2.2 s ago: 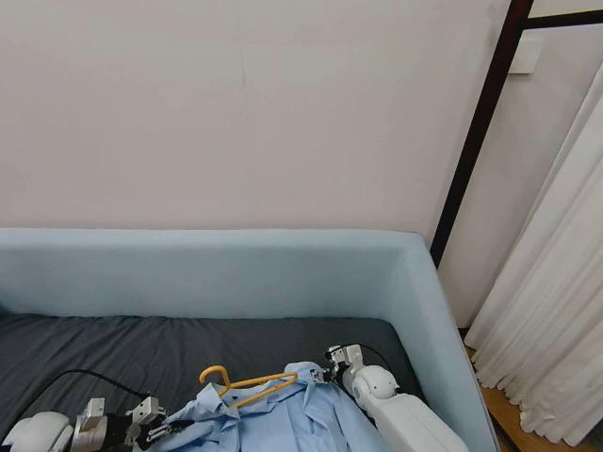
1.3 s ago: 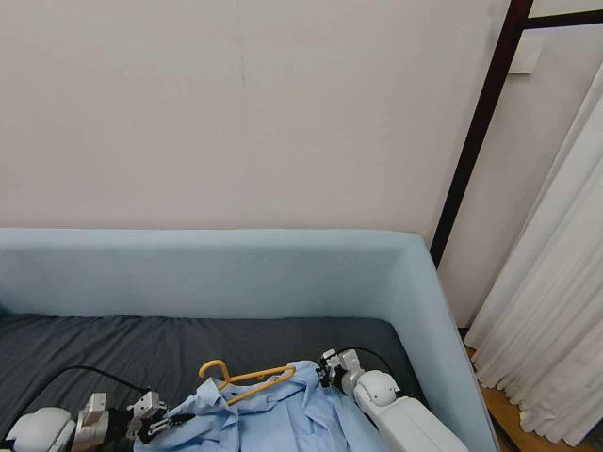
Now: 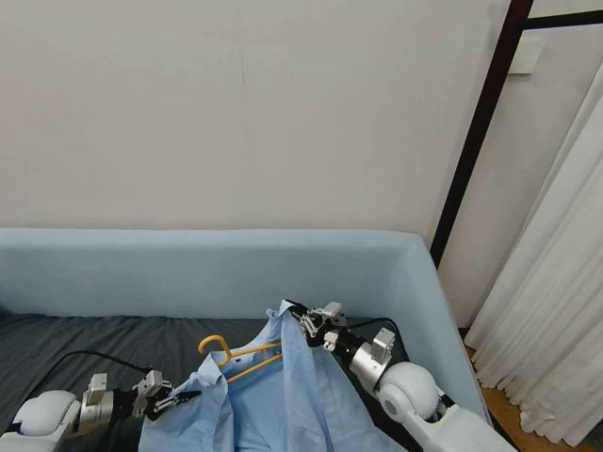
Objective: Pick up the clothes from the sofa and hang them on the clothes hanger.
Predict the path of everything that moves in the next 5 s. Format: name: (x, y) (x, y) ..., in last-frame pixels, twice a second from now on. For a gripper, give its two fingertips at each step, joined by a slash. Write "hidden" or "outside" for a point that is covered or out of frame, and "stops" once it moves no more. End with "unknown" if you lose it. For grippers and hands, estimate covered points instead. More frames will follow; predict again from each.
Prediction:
light blue shirt: (275, 397) (269, 383) (271, 361) (260, 360) (250, 363) (253, 361) (248, 370) (238, 383) (231, 394) (237, 395) (241, 393)
orange clothes hanger: (231, 364) (245, 320) (248, 292) (236, 290) (226, 290) (227, 286) (225, 297) (219, 316) (213, 334) (222, 336) (231, 334)
robot's left gripper: (195, 395)/(195, 395) (218, 339)/(218, 340) (230, 308)/(230, 308) (203, 317)/(203, 318) (197, 313)/(198, 314) (201, 312)/(202, 313) (197, 315)/(197, 316) (178, 345)/(178, 346) (173, 351)/(173, 352) (182, 349)/(182, 350) (192, 345)/(192, 346)
robot's right gripper: (289, 303)/(289, 303) (267, 345)/(267, 345) (237, 343)/(237, 343) (264, 312)/(251, 328) (302, 292)/(274, 324) (324, 344)/(287, 363) (313, 328)/(279, 357) (341, 292)/(314, 322) (320, 312)/(304, 352) (288, 326)/(277, 366) (281, 329)/(273, 358)

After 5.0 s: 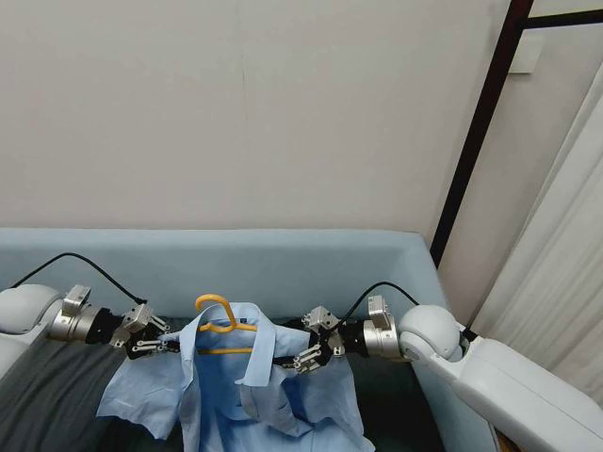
light blue shirt: (241, 393) (244, 393) (248, 393) (253, 391) (262, 379) (269, 375) (273, 378) (275, 377) (273, 374) (280, 358) (315, 315)
orange clothes hanger: (231, 334) (235, 334) (240, 335) (247, 333) (261, 315) (273, 308) (279, 314) (282, 311) (283, 305) (290, 282) (324, 224)
robot's left gripper: (192, 345)/(192, 346) (198, 343)/(198, 344) (202, 341)/(202, 342) (197, 318)/(192, 338) (149, 255)/(159, 286) (159, 297)/(156, 336) (163, 316)/(159, 336) (157, 324)/(157, 325) (146, 315)/(146, 315) (130, 281)/(130, 290) (98, 243)/(120, 257)
robot's right gripper: (281, 329)/(273, 358) (278, 339)/(276, 348) (279, 343)/(278, 346) (287, 340)/(286, 343) (303, 325)/(302, 328) (317, 322)/(316, 326) (325, 328)/(324, 331) (326, 327)/(326, 330) (329, 318)/(329, 321) (332, 300)/(331, 303) (363, 252)/(362, 254)

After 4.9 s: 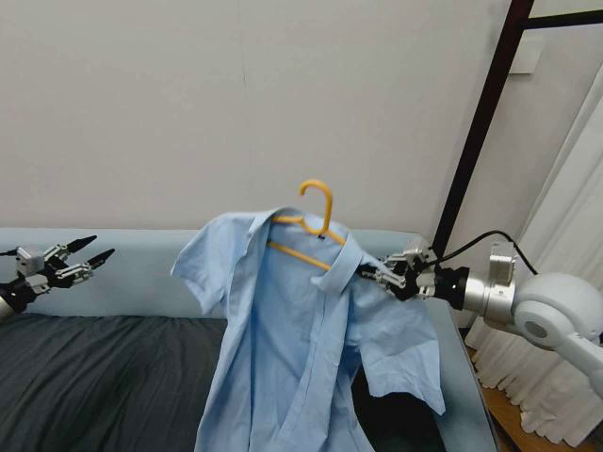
light blue shirt: (301, 329) (371, 261) (432, 228) (478, 222) (509, 209) (496, 186) (497, 175) (498, 179) (506, 176) (510, 179) (505, 186)
orange clothes hanger: (311, 240) (379, 158) (440, 130) (509, 112) (562, 89) (537, 71) (533, 68) (539, 70) (551, 67) (556, 72) (557, 74)
robot's left gripper: (91, 236)/(107, 249) (120, 273)/(148, 288) (148, 283)/(175, 299) (145, 295)/(174, 311) (149, 299)/(177, 315) (128, 305)/(158, 320) (121, 308)/(151, 322) stops
robot's right gripper: (348, 271)/(347, 274) (421, 184)/(418, 186) (495, 159)/(491, 161) (585, 130)/(580, 131) (581, 116)/(577, 116) (543, 92)/(539, 93) (542, 88)/(538, 89) (546, 90)/(542, 90) (559, 78)/(555, 78) (562, 90)/(559, 90) (559, 98)/(553, 98)

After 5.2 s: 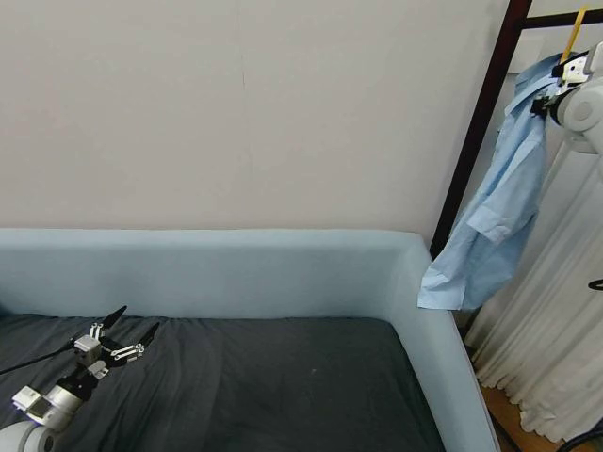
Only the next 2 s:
robot's left gripper: (125, 309)/(155, 324) (131, 308)/(161, 322) (111, 317)/(153, 320) (110, 391)/(157, 374) (155, 368)/(198, 357)
robot's right gripper: (553, 100)/(537, 101) (578, 105)/(523, 114) (463, 210)/(419, 219) (436, 341)/(395, 349) (446, 332)/(401, 336)

